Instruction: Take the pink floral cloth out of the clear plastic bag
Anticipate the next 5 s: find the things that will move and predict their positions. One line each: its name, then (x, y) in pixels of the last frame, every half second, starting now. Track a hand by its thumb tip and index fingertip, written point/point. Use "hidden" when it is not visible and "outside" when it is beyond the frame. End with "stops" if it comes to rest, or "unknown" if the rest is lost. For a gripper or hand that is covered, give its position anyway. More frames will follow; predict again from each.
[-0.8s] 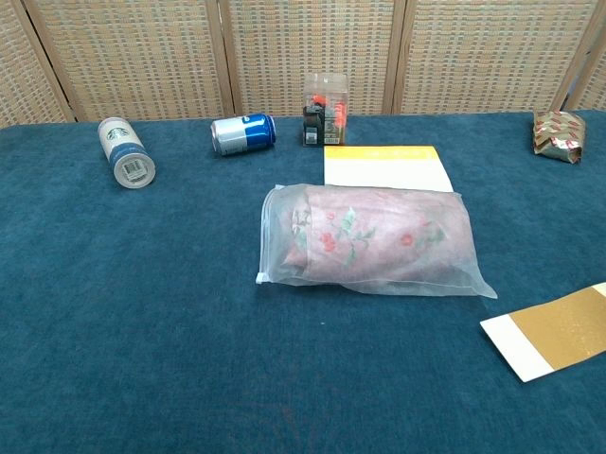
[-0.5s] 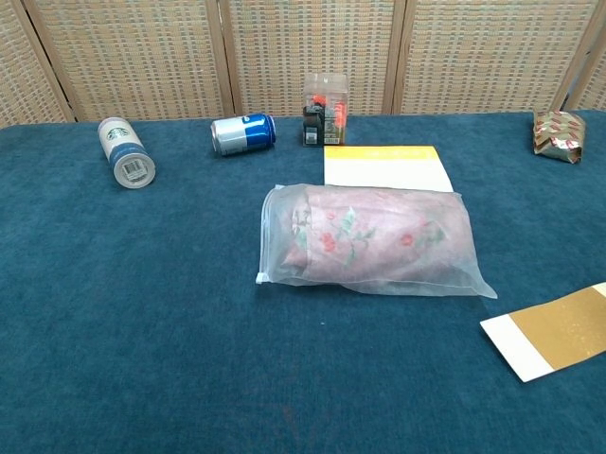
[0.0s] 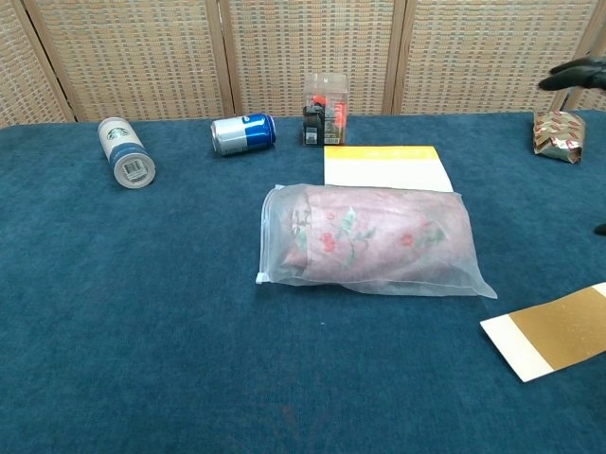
clear plastic zip bag: (369, 240) (369, 240) (369, 240) (373, 236) (340, 201) (312, 171) (294, 160) (285, 156) (285, 155) (296, 175) (301, 192)
pink floral cloth: (376, 235) (376, 235) (376, 236) (379, 234) (346, 198) (319, 169) (301, 158) (292, 154) (293, 154) (303, 172) (305, 189)
left robot hand: outside outside outside outside (19, 160)/(47, 102) (89, 152)/(110, 103) (158, 154)/(184, 101) (187, 151)/(224, 104) (206, 152)/(241, 112) (215, 165)/(242, 133) (225, 178)/(247, 151)
right robot hand: (595, 230)/(540, 85) (437, 248)/(389, 149) (379, 274)/(341, 191) (404, 256)/(371, 201) (371, 216)/(347, 159) (344, 187)/(325, 128) (327, 177)/(310, 116) (319, 174)/(301, 112) (323, 172)/(301, 111) (334, 193)/(316, 133) (422, 234)/(391, 149)

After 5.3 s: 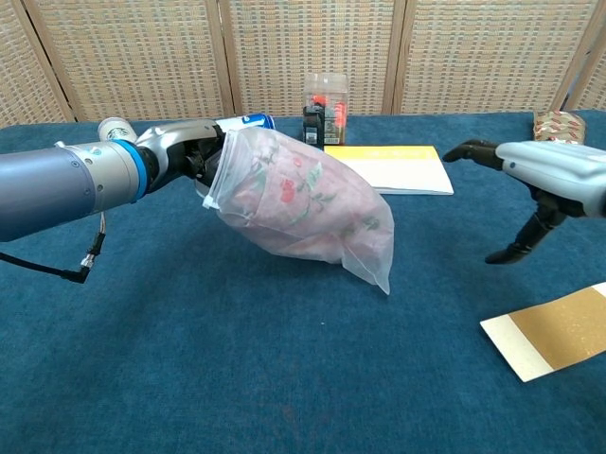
clear plastic zip bag: (303, 201) (320, 187) (316, 178) (317, 178) (318, 183) (315, 187) (307, 175) (341, 163) (453, 188) (466, 197) (470, 200)
pink floral cloth: (305, 199) (320, 182) (317, 170) (319, 170) (320, 176) (317, 181) (309, 168) (294, 144) (191, 184) (135, 170) (139, 190)
left robot hand: (232, 185)/(252, 161) (252, 163)/(267, 132) (251, 151)/(269, 116) (254, 153)/(271, 117) (257, 160)/(271, 123) (254, 168)/(268, 131) (248, 153)/(258, 115) (225, 124)/(225, 91) (147, 94)/(144, 59) (57, 85)/(53, 51) outside
right robot hand: (487, 260)/(444, 158) (506, 296)/(444, 196) (501, 270)/(409, 228) (415, 268)/(359, 273) (385, 259)/(352, 268) (368, 257)/(349, 268) (369, 247)/(357, 257) (428, 219)/(419, 227) (546, 192)/(537, 199) (563, 192)/(554, 199) (596, 188)/(547, 154)

